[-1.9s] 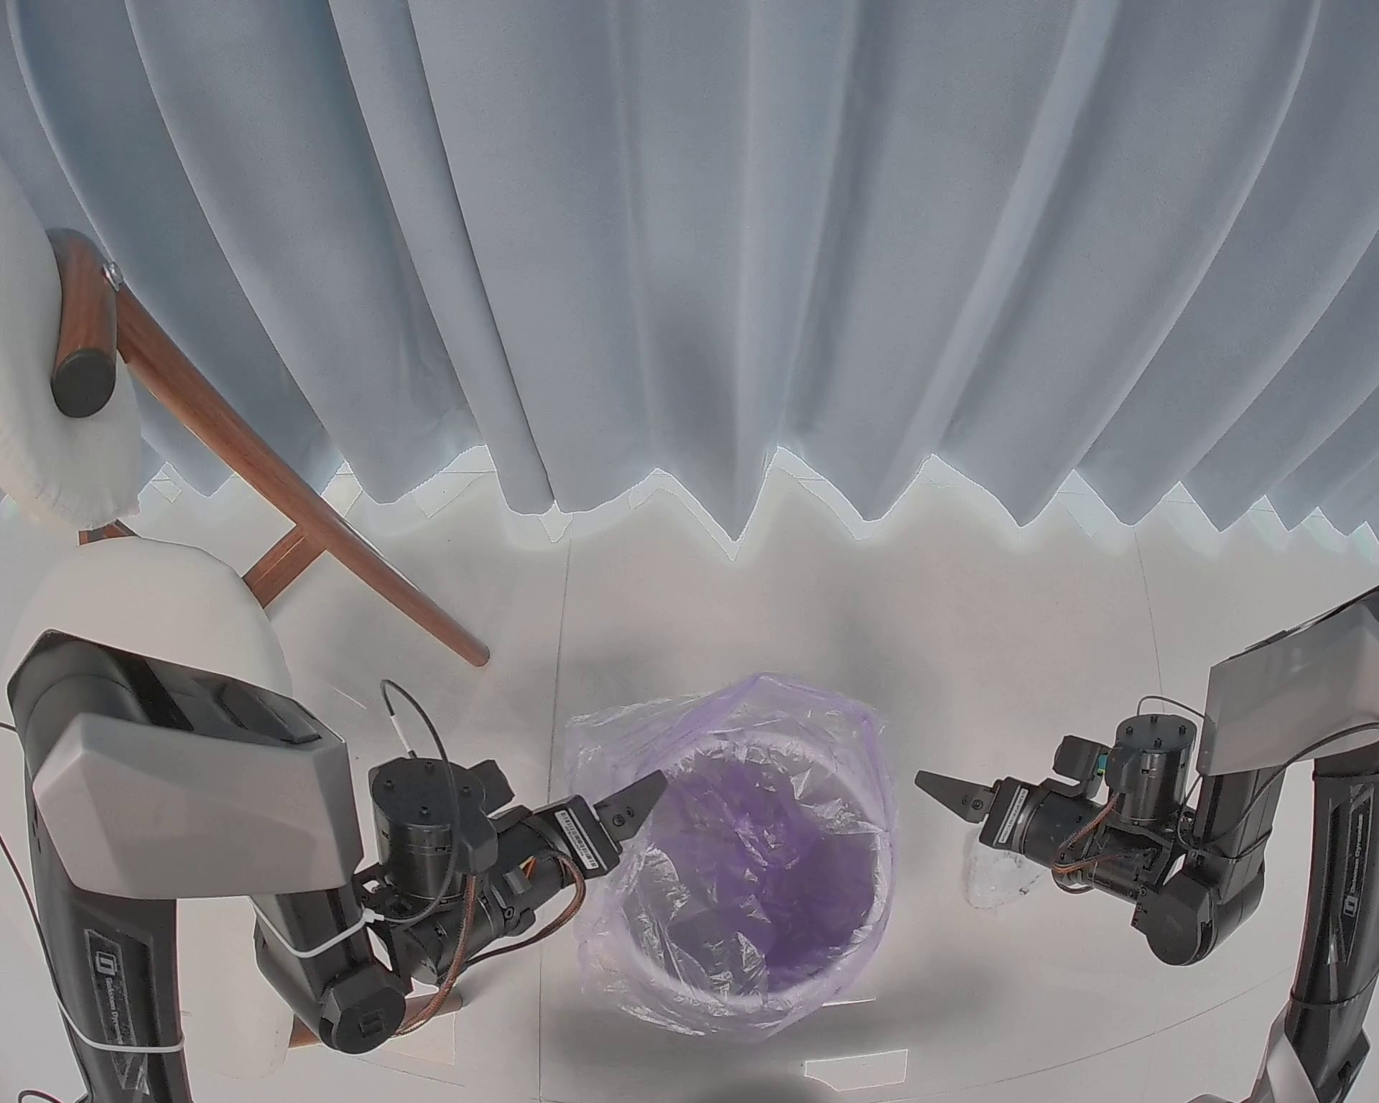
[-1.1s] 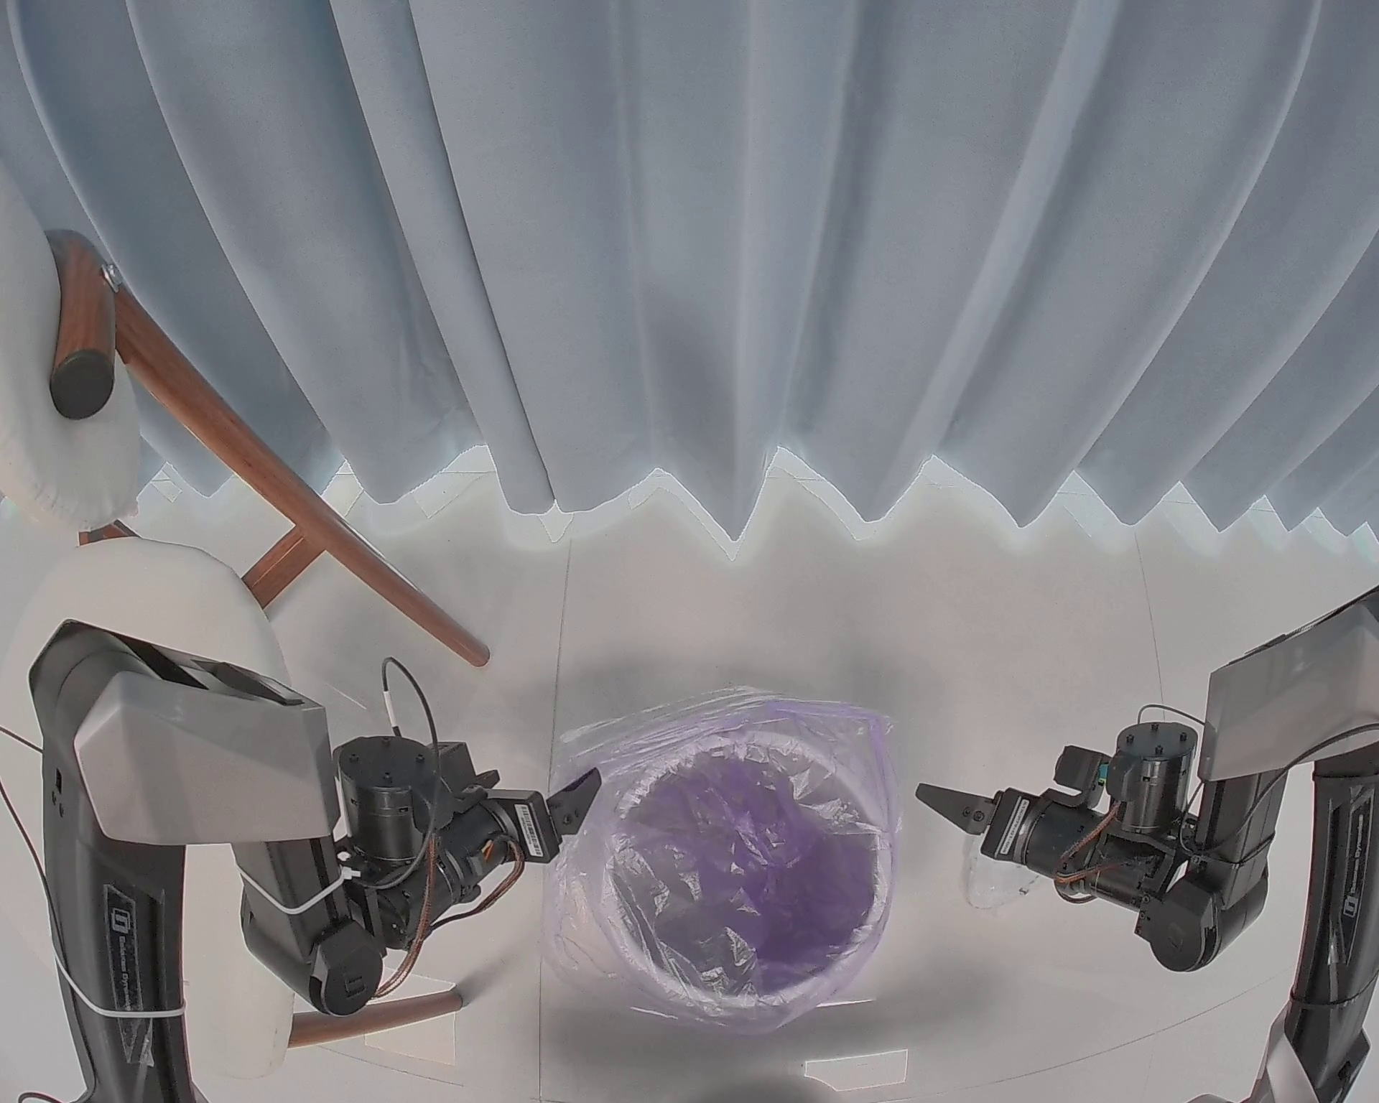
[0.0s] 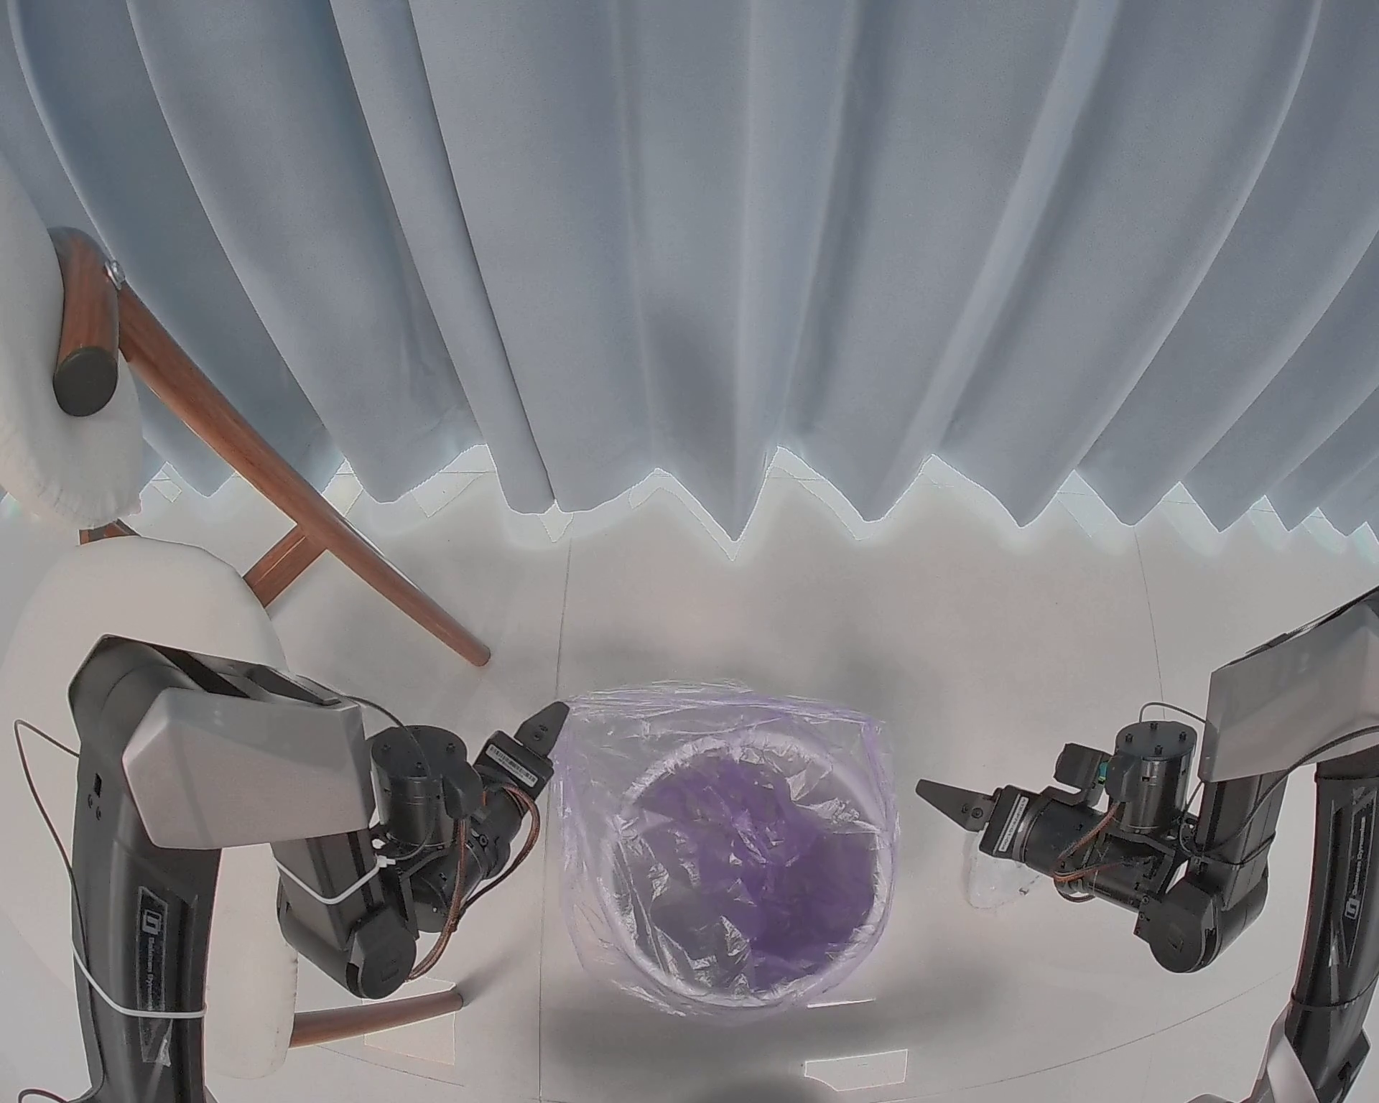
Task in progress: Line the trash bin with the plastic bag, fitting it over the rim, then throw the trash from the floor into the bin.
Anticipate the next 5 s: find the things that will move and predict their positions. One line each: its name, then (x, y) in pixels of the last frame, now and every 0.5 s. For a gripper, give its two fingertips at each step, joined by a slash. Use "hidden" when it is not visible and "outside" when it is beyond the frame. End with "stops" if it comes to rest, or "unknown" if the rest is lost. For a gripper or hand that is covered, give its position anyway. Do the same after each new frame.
robot's left gripper: (515, 782)/(561, 711) (561, 778)/(583, 689) (562, 726)/(569, 630) (511, 802)/(583, 747) (477, 834)/(565, 806) (529, 836)/(565, 826) (551, 800)/(555, 799) (563, 822)/(568, 822) (552, 827)/(556, 828) (501, 810)/(596, 822) (476, 766)/(581, 768)
robot's right gripper: (925, 793)/(987, 807) (924, 798)/(987, 813) (922, 802)/(985, 815) (920, 804)/(984, 818) (920, 806)/(984, 819) (920, 807)/(984, 820) (921, 809)/(985, 823) (923, 807)/(988, 821) (924, 808)/(988, 821) (925, 797)/(988, 812) (892, 733)/(946, 747)

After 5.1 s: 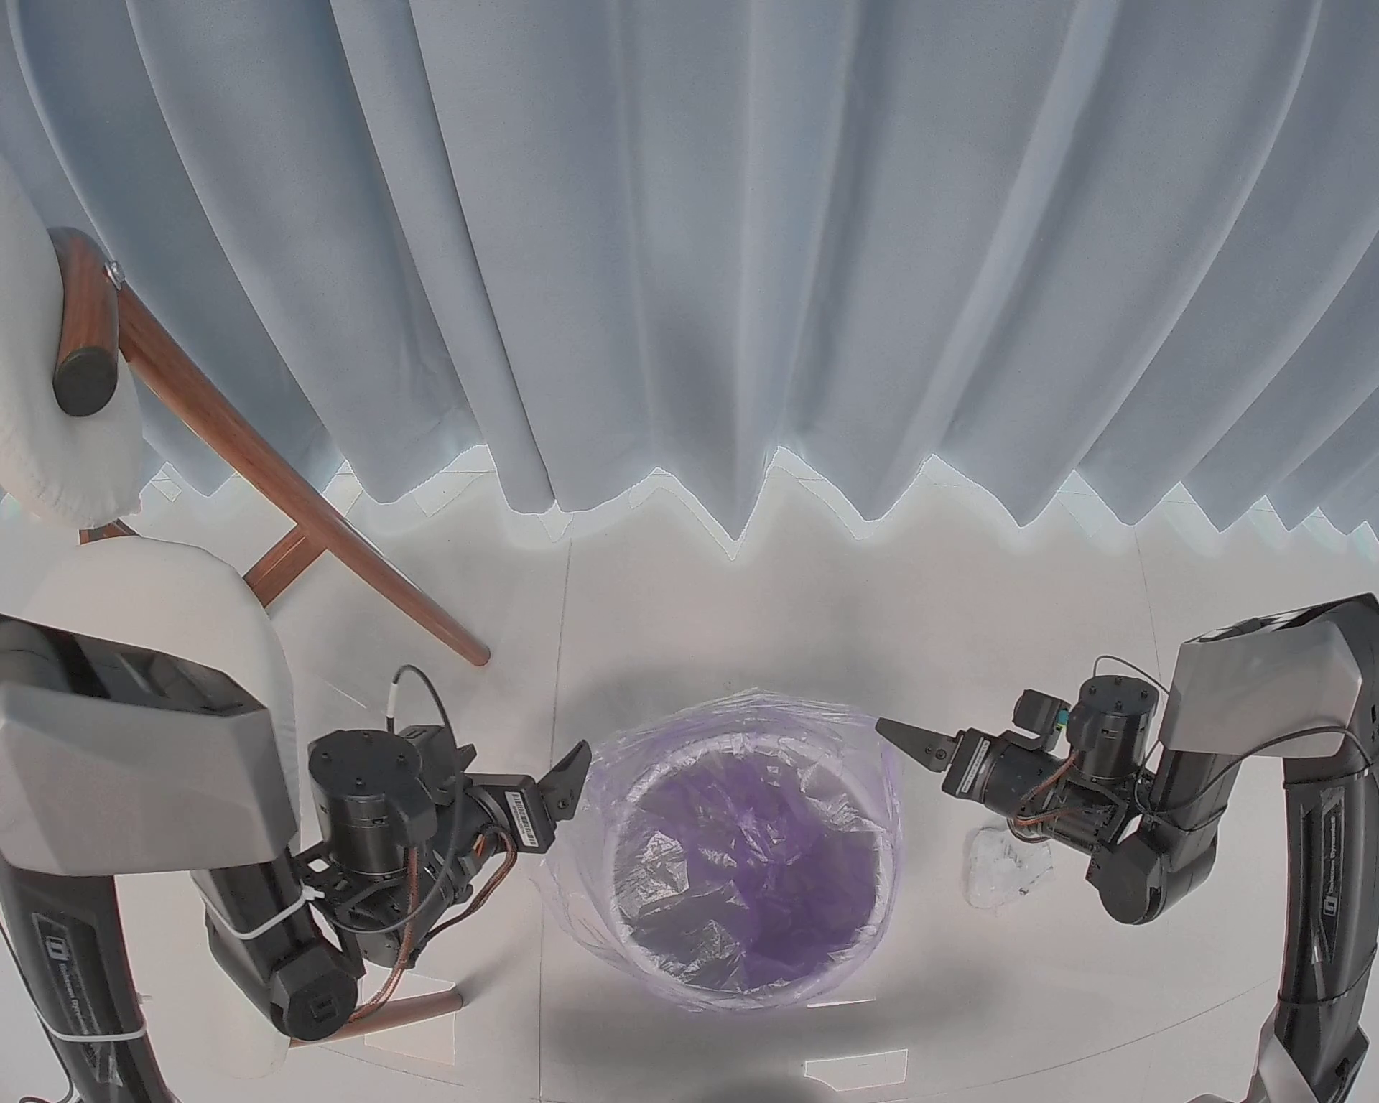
purple plastic bag: (730, 853) (730, 853) (730, 853) (730, 853) (730, 853) (728, 853) (731, 857) (735, 863) (735, 862) (735, 860) (735, 818)
round white trash bin: (748, 870) (748, 870) (748, 870) (748, 870) (748, 870) (748, 870) (748, 870) (748, 870) (748, 870) (748, 870) (747, 824)
crumpled white paper: (1006, 864) (1006, 864) (1006, 864) (1006, 864) (1006, 864) (1006, 864) (1006, 864) (1006, 864) (1006, 864) (1006, 864) (1005, 833)
wooden chair with white cushions: (159, 638) (159, 638) (159, 638) (159, 638) (159, 638) (159, 638) (159, 638) (159, 638) (159, 638) (140, 649) (134, 618)
robot's left gripper: (473, 752)/(580, 752) (410, 686)/(521, 672) (371, 683)/(480, 665) (368, 681)/(477, 663) (370, 684)/(479, 666) (371, 687)/(480, 670) (372, 691)/(481, 675) (368, 702)/(478, 687) (361, 700)/(470, 686) (312, 674)/(411, 650) (297, 750)/(391, 733)
robot's right gripper: (884, 731)/(939, 746) (847, 705)/(903, 722) (869, 712)/(872, 713) (877, 704)/(909, 711) (849, 738)/(908, 741) (863, 721)/(866, 721) (860, 721)/(863, 722) (875, 721)/(879, 722) (855, 716)/(917, 731) (919, 747)/(981, 770) (989, 756)/(1047, 779)

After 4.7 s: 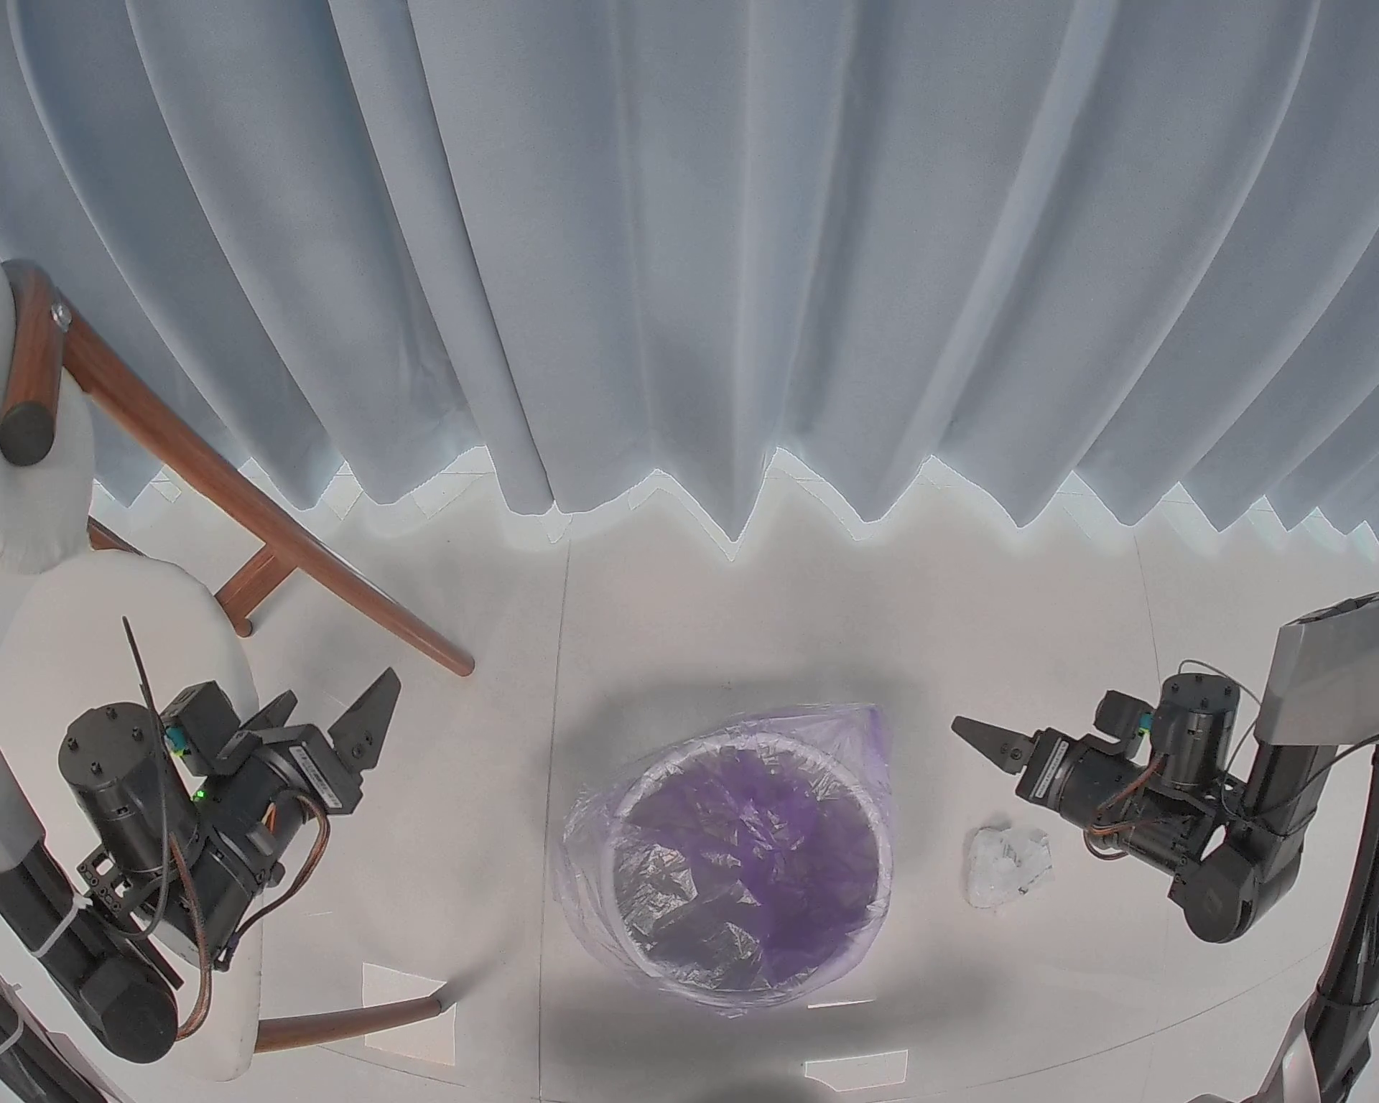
purple plastic bag: (735, 860) (735, 790) (735, 763) (735, 756) (735, 756) (735, 756) (735, 756) (735, 758) (734, 758) (730, 758) (720, 757)
round white trash bin: (748, 870) (746, 793) (745, 765) (745, 758) (745, 758) (745, 758) (745, 758) (745, 758) (745, 758) (743, 756) (728, 747)
crumpled white paper: (1006, 864) (1004, 812) (1004, 789) (1004, 782) (1004, 782) (1004, 782) (1004, 782) (1004, 782) (1004, 782) hidden hidden
wooden chair with white cushions: (127, 657) (138, 592) (147, 564) stops
robot's left gripper: (289, 709)/(385, 688) (308, 752)/(403, 738) (429, 815)/(536, 827) (480, 862)/(580, 871) (496, 826)/(590, 826) (523, 827)/(617, 823) (513, 822)/(606, 815) (548, 830)/(585, 827) (569, 825)/(574, 825) stops
robot's right gripper: (959, 733)/(1017, 756) (988, 761)/(1047, 784) (950, 793)/(1016, 809) (927, 818)/(997, 830) (909, 833)/(981, 842) (853, 864)/(925, 869) (831, 845)/(905, 852) (829, 837)/(902, 849) (811, 833)/(890, 860) (813, 810)/(878, 834) (855, 838)/(860, 840)

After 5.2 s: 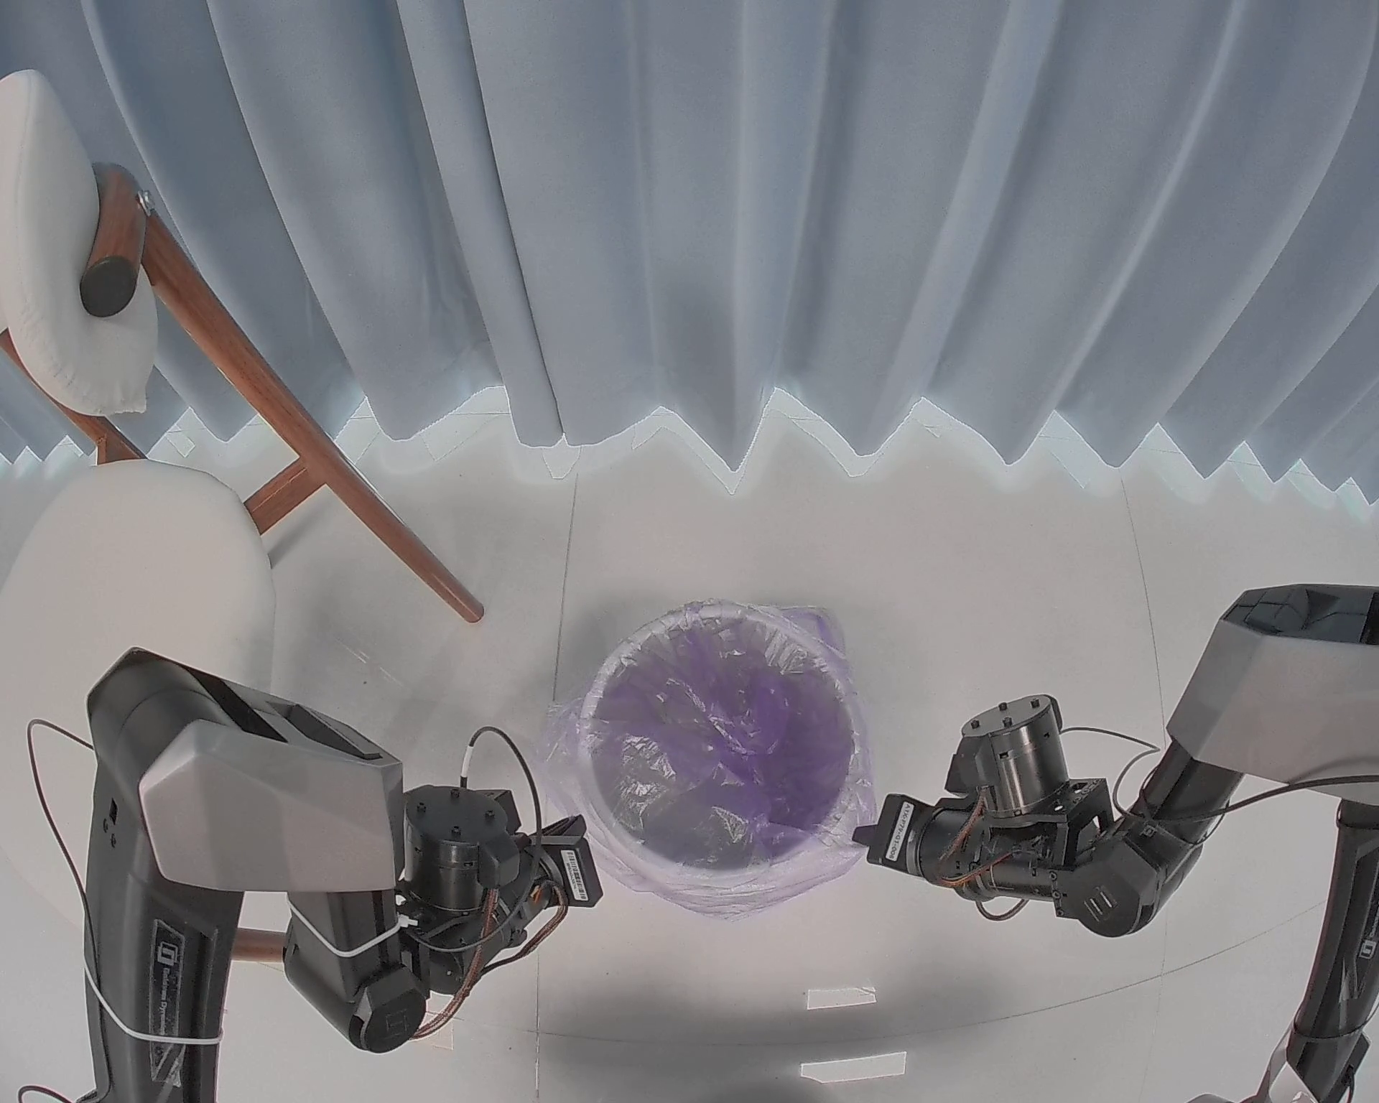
robot's left gripper: (573, 825)/(578, 825) (555, 843)/(560, 844) (548, 846)/(553, 847) (543, 860)/(547, 862) (557, 846)/(562, 848) (556, 845)/(561, 847) (503, 820)/(597, 851) (416, 820)/(524, 859) (316, 739)/(434, 766) (268, 727)/(383, 747) (261, 750)/(375, 770)
robot's right gripper: (861, 838)/(866, 840) (862, 848)/(867, 849) (848, 833)/(853, 834) (850, 827)/(855, 828) (850, 831)/(855, 832) (832, 843)/(916, 853) (914, 842)/(994, 857) (973, 853)/(1049, 869) (1032, 822)/(1105, 832) (1023, 750)/(1093, 766) (1027, 753)/(1094, 758)

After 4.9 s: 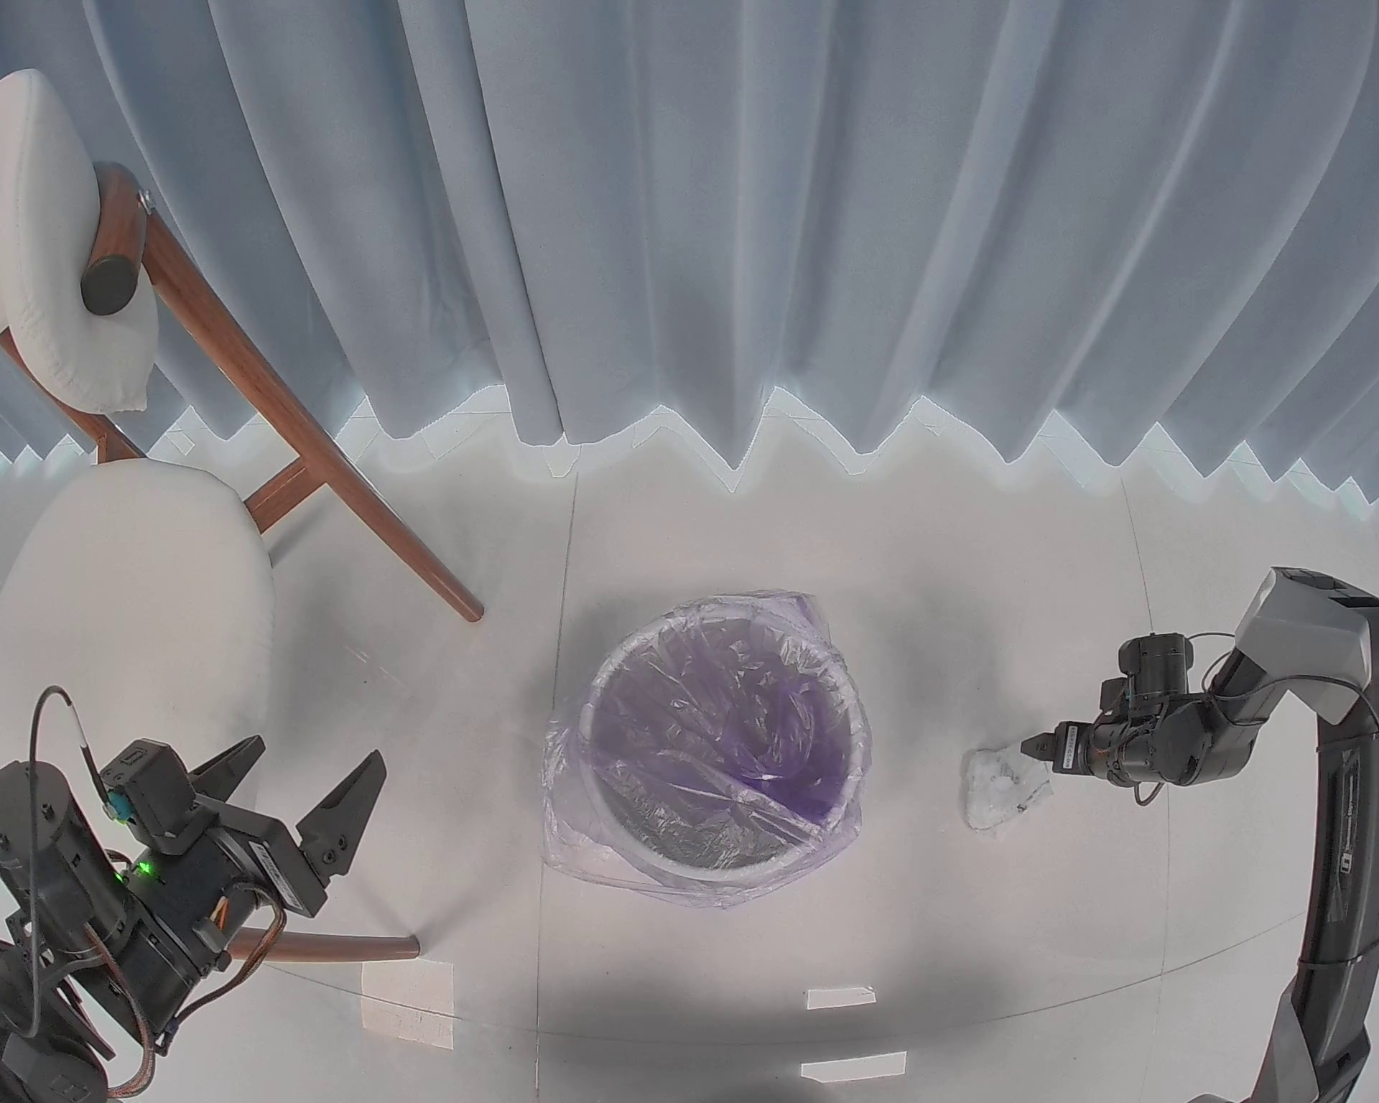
purple plastic bag: (709, 750) (711, 707) (711, 696) stops
round white trash bin: (722, 743) (724, 694) stops
crumpled white paper: (1004, 782) (1004, 748) (1000, 739) (1010, 701) (981, 632) (863, 597) (780, 590) (748, 627) (717, 673) (720, 670) (677, 681)
wooden chair with white cushions: (151, 556) (159, 513) (164, 502) stops
robot's left gripper: (262, 744)/(376, 764) (255, 750)/(369, 767) (249, 750)/(363, 763) (240, 747)/(354, 758) (200, 729)/(308, 730) (161, 724)/(261, 713) (130, 721)/(224, 699) (124, 726)/(217, 704) (123, 728)/(216, 706) stops
robot's right gripper: (1027, 751)/(1094, 756) (1017, 748)/(1083, 753) (993, 727)/(1058, 730) (1036, 711)/(1042, 712) (1038, 594)/(1045, 595) (899, 593)/(909, 589) (789, 562)/(798, 558) (774, 627)/(783, 622) (731, 692)/(740, 687) (759, 664)/(768, 659) (718, 658)/(809, 609)

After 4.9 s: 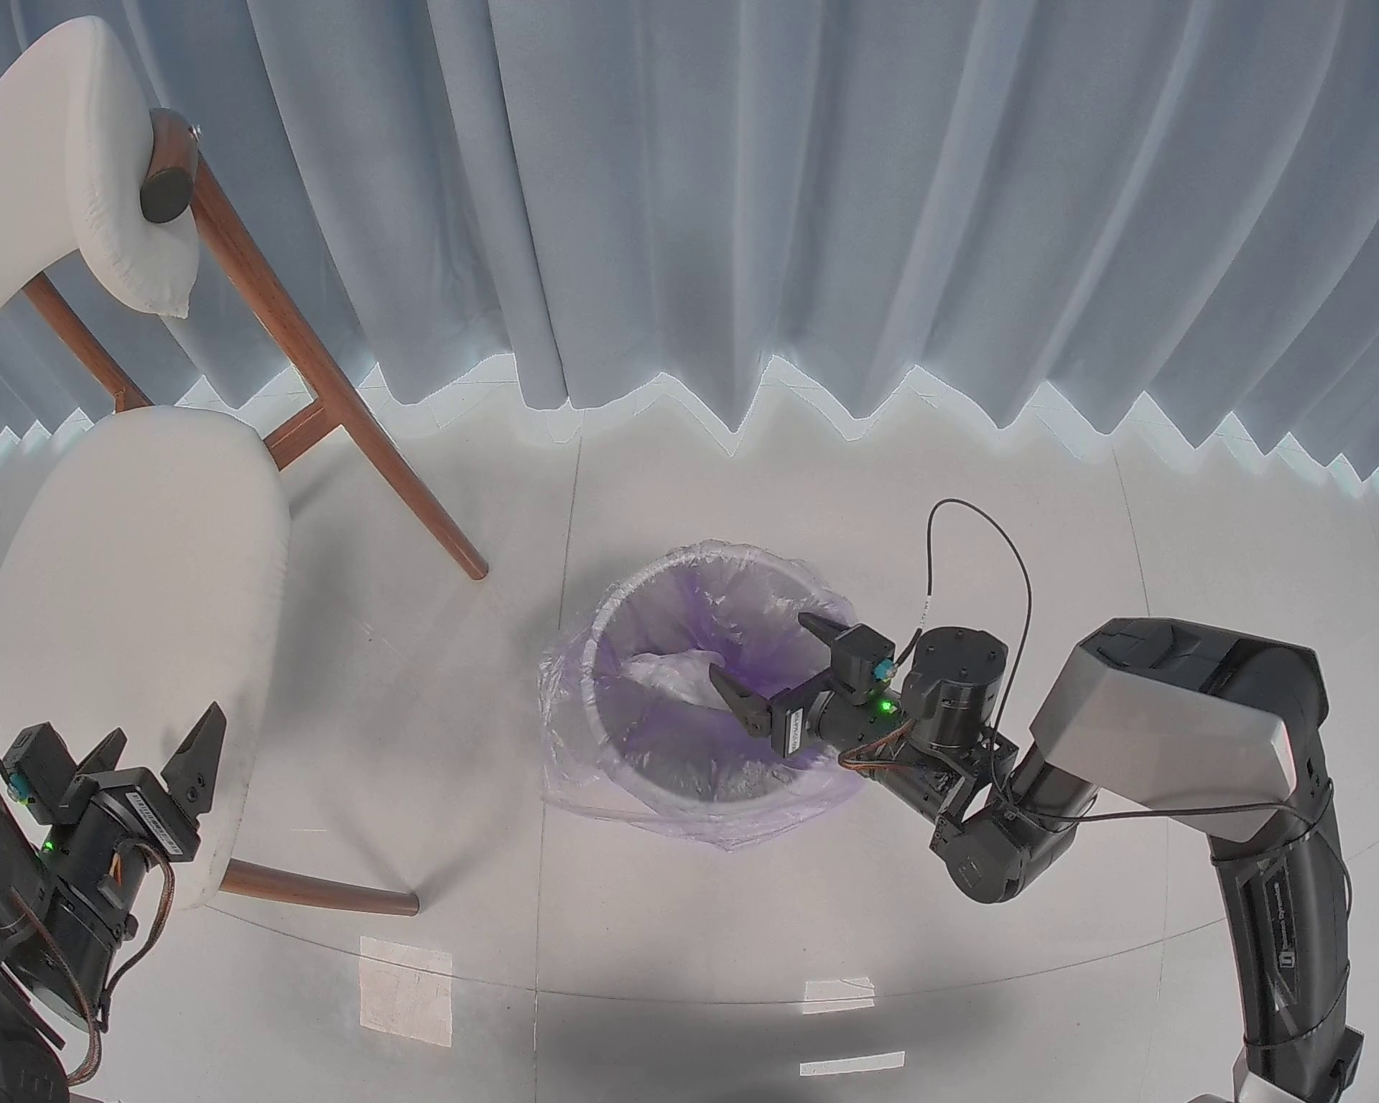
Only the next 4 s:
robot's left gripper: (123, 735)/(216, 714) (99, 729)/(188, 702) (30, 764)/(107, 736) (6, 857)/(80, 848) (71, 911)/(181, 985) (22, 914)/(110, 938) (57, 917)/(157, 973) (37, 916)/(126, 949) (60, 923)/(151, 966)
robot's right gripper: (719, 672)/(805, 625) (792, 607)/(890, 560) (1083, 628)/(1170, 582) (1271, 762)/(1343, 719) (1282, 926)/(1357, 875) (1292, 930)/(1367, 875) (1286, 937)/(1362, 877) (1301, 920)/(1374, 875) (1301, 920)/(1373, 875)

